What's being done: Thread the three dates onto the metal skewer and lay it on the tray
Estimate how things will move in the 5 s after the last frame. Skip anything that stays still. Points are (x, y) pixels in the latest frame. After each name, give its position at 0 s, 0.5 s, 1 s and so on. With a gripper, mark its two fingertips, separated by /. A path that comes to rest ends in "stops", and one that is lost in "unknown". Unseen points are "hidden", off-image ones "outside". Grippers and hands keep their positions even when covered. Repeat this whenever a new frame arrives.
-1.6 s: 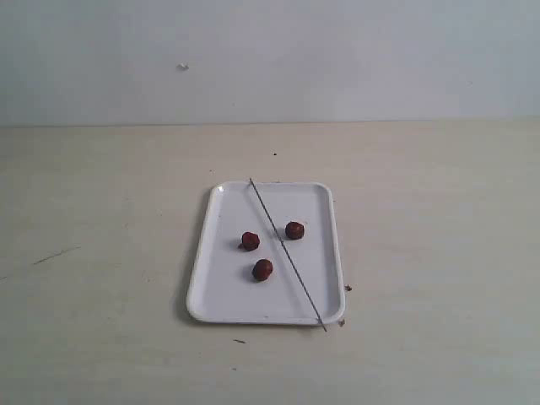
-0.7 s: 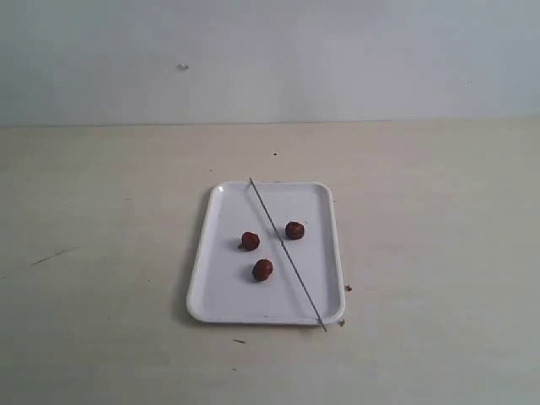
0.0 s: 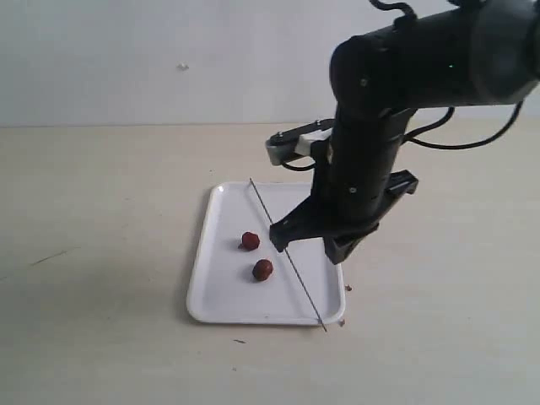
thin metal skewer: (288, 253) (288, 253) (288, 253) (288, 253) (311, 221) (368, 104) (399, 110) (387, 108) (380, 102) stops
robot's left gripper: outside outside outside outside outside outside outside outside outside (151, 162)/(154, 163) (230, 213)/(263, 221)
robot's right gripper: (328, 260)/(329, 260) (287, 287)/(304, 279) (274, 284)/(297, 273) (276, 284)/(295, 275) (300, 273)/(301, 273) (385, 79)/(387, 78) (438, 153)/(439, 152) (400, 147)/(401, 146) (396, 140)/(398, 139) stops

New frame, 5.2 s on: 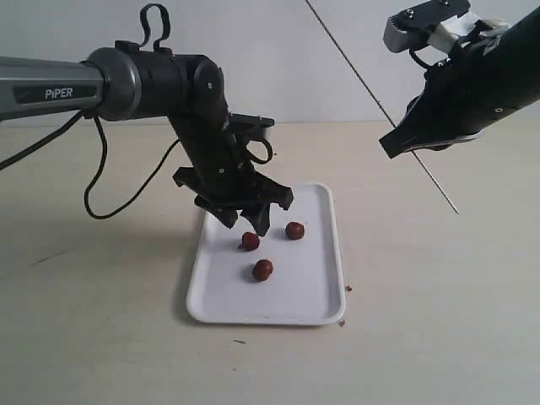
thin metal skewer: (378, 101) (377, 100) (377, 99) (376, 98) (376, 98) (377, 99) (381, 115) (373, 181) (339, 203) (333, 188) (332, 187)
dark red date: (250, 241) hidden hidden hidden hidden hidden hidden (205, 144) (202, 123) (222, 125) (222, 126)
robot's left gripper: (234, 226)/(268, 233) (242, 237)/(275, 246) (233, 240)/(266, 251) (243, 242)/(264, 250) (243, 243)/(263, 251) (243, 245)/(261, 252) (242, 244)/(257, 248) (197, 143)/(209, 135) (208, 126)/(218, 115) (225, 129)/(235, 118) (227, 133)/(237, 122)
robot's right gripper: (395, 144)/(397, 143) (394, 143)/(395, 142) (391, 141)/(393, 140) (391, 140)/(392, 140) (391, 141)/(392, 140) (390, 141)/(392, 140) (400, 145)/(402, 144) (397, 218)/(398, 216) (365, 229)/(365, 228) (360, 215)/(361, 214) (360, 215)/(361, 214)

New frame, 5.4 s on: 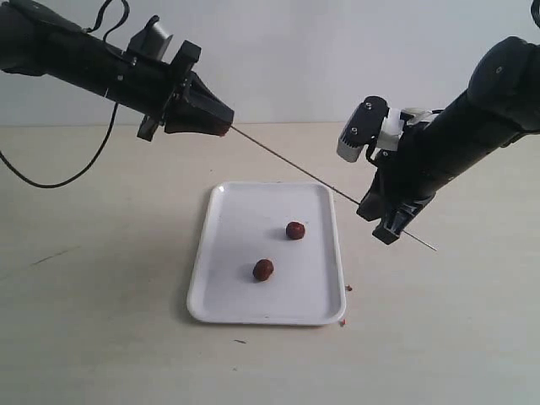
thin metal skewer: (332, 187) (332, 188) (334, 188) (333, 188) (331, 187) (318, 178) (310, 169) (307, 162) (324, 146) (368, 117) (397, 100)
dark red date: (222, 128) (215, 121) (226, 124) (224, 126) (230, 132) (253, 134) (259, 127) (267, 119) (295, 111) (354, 101) (392, 97)
robot's left gripper: (226, 132)/(235, 121) (219, 125)/(228, 113) (231, 129)/(241, 117) (228, 128)/(237, 117) (234, 140)/(244, 129) (259, 141)/(269, 129) (263, 132)/(272, 120) (270, 121)/(283, 99) (277, 123)/(291, 100) (241, 153)/(263, 135) (236, 233)/(260, 253)
robot's right gripper: (360, 215)/(361, 214) (360, 216)/(361, 214) (360, 216)/(361, 215) (360, 215)/(361, 214) (360, 215)/(360, 214) (338, 203)/(339, 202) (325, 194)/(326, 193) (315, 184)/(315, 183) (313, 170)/(314, 169) (350, 138)/(352, 138) (408, 134)/(410, 134)

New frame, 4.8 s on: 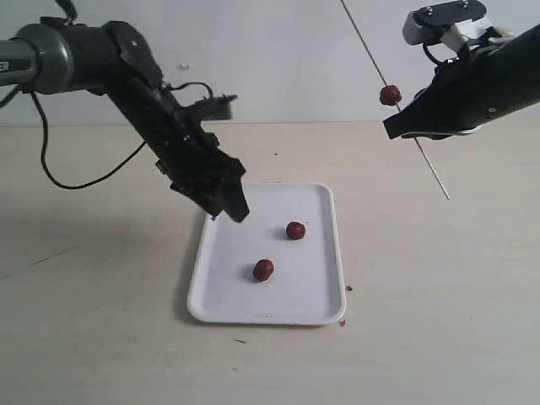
thin metal skewer: (395, 100) (400, 100) (402, 100) (402, 100) (402, 100) (402, 99) (402, 98) (402, 97) (408, 124) (383, 153) (363, 159)
dark red date: (390, 95) (396, 100) (398, 101) (398, 101) (398, 101) (399, 100) (399, 99) (399, 98) (405, 124) (378, 151) (359, 158)
dark red date: (262, 270) (262, 270) (262, 270) (263, 270) (264, 270) (263, 272) (262, 274) (267, 272) hidden (266, 58) (268, 56)
robot's left gripper: (221, 215)/(247, 221) (258, 233)/(249, 266) (278, 251)/(257, 283) (278, 256)/(258, 288) (275, 263)/(259, 288) (272, 269)/(256, 293) (272, 272)/(256, 295) (273, 272)/(263, 289) (325, 107)/(335, 116) (266, 63)/(276, 47) (270, 60)/(278, 43)
robot's right gripper: (402, 131)/(403, 130) (408, 135)/(410, 135) (408, 135)/(410, 135) (408, 135)/(410, 135) (408, 135)/(410, 135) (409, 134)/(410, 134) (409, 134)/(410, 133) (409, 133)/(410, 133) (417, 156)/(418, 156) (396, 183)/(397, 182) (375, 194)/(376, 193)

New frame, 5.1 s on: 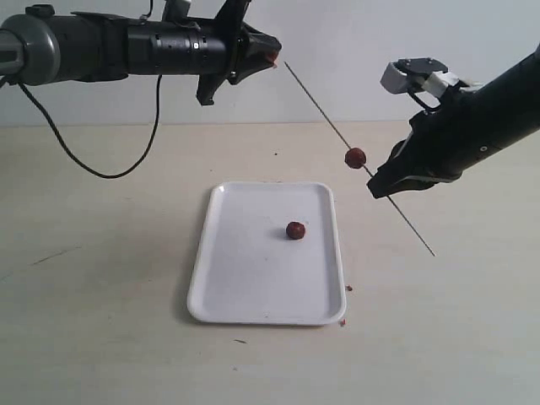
thin metal skewer: (359, 159) (359, 155) (359, 153) (356, 142) (354, 125) (364, 118) (397, 134) (416, 139) stops
dark red date: (355, 158) (355, 154) (356, 153) (354, 143) (352, 128) (364, 128) (397, 142) (414, 146) stops
dark red date: (269, 56) (279, 57) (284, 58) (299, 66) (330, 88) (359, 111) (390, 128) (408, 133) stops
robot's left gripper: (272, 61)/(280, 43) (283, 62)/(293, 46) (287, 61)/(296, 44) (297, 67)/(307, 50) (347, 94)/(362, 82) (340, 117)/(369, 105) (293, 113)/(332, 119) (288, 172)/(302, 214) (276, 199)/(302, 225) (285, 223)/(311, 249) (292, 229)/(305, 242)
robot's right gripper: (371, 190)/(372, 190) (369, 186)/(370, 185) (370, 187)/(371, 187) (366, 177)/(367, 177) (359, 156)/(360, 156) (353, 151)/(355, 151) (393, 167)/(394, 167) (422, 172)/(424, 171) (421, 171)/(423, 170) stops

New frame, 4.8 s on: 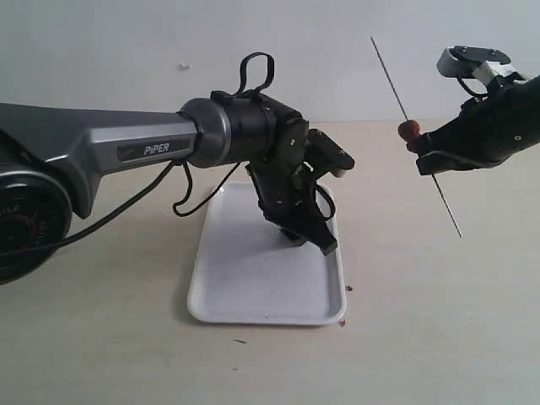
thin metal skewer: (416, 137) (416, 137) (408, 160) (402, 186) (393, 194) (388, 189) (391, 188) (393, 189) (394, 191) (395, 194) (395, 196)
dark red date: (414, 144) (414, 143) (410, 167) (407, 194) (400, 203) (396, 200) (399, 198) (400, 200) (401, 201) (401, 204) (402, 206)
dark red date: (408, 130) (408, 130) (398, 155) (391, 184) (383, 192) (379, 189) (382, 188) (383, 189) (384, 190) (385, 193) (385, 195)
dark red date: (295, 235) (294, 234) (280, 163) (270, 117) (270, 107) (276, 109) (280, 110) (283, 111) (298, 115) (289, 113) (280, 114)
robot's left gripper: (289, 227)/(307, 244) (291, 229)/(305, 242) (293, 187)/(309, 187) (262, 112)/(271, 100) (276, 114)/(285, 101) (277, 114)/(286, 101) (279, 113)/(288, 101) (285, 116)/(295, 104) (302, 121)/(312, 109) (304, 124)/(314, 111) (281, 116)/(291, 103)
robot's right gripper: (419, 169)/(421, 168) (419, 168)/(420, 168) (418, 182)/(419, 181) (427, 230)/(427, 229) (408, 223)/(408, 222) (412, 226)/(413, 225) (415, 223)/(415, 222) (414, 224)/(415, 223) (414, 226)/(414, 225) (416, 229)/(416, 228) (418, 231)/(418, 230)

